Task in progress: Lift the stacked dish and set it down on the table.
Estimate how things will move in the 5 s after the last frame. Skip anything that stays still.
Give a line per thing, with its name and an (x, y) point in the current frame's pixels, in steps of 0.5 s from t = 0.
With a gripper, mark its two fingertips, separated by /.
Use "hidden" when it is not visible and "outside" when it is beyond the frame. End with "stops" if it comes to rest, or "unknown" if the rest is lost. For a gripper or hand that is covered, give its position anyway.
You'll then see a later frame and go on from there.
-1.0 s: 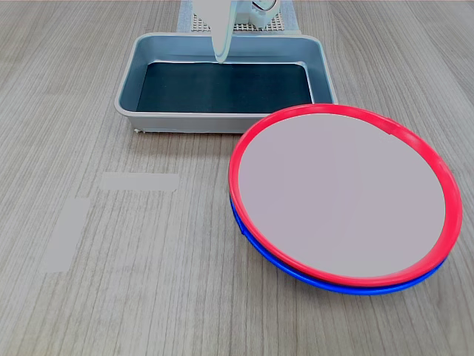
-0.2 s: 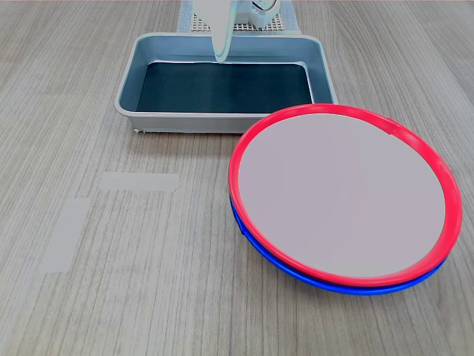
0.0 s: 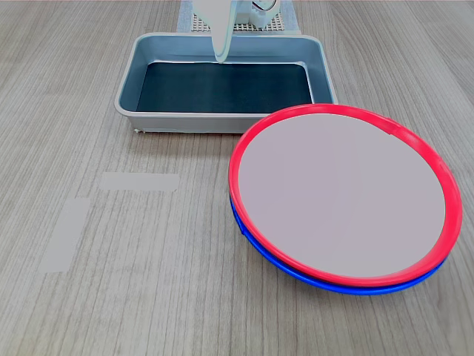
red-rimmed dish: (345, 195) (345, 195) (345, 195) (345, 195) (345, 195) (348, 196) (360, 202) (356, 181) (229, 147) (72, 170) (98, 199)
blue-rimmed dish: (344, 207) (344, 207) (344, 207) (344, 207) (344, 207) (344, 208) (347, 214) (349, 217) stops
white robot gripper: (220, 58)/(221, 62) (230, 58)/(230, 63) outside (330, 109)/(299, 104) (332, 111)/(300, 103) (333, 131)/(299, 119) (336, 151)/(304, 137) (311, 126)/(296, 118) (223, 95)/(221, 88) (117, 121)/(132, 110) (126, 148)/(139, 136)

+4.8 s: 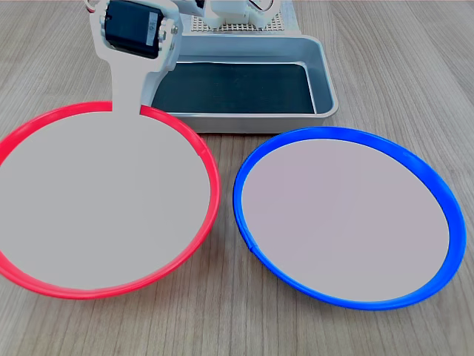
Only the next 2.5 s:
red-rimmed dish: (95, 200) (103, 199) (112, 198) (118, 197) stops
white robot gripper: (126, 148)/(139, 136) outside outside outside outside (229, 59)/(230, 64)

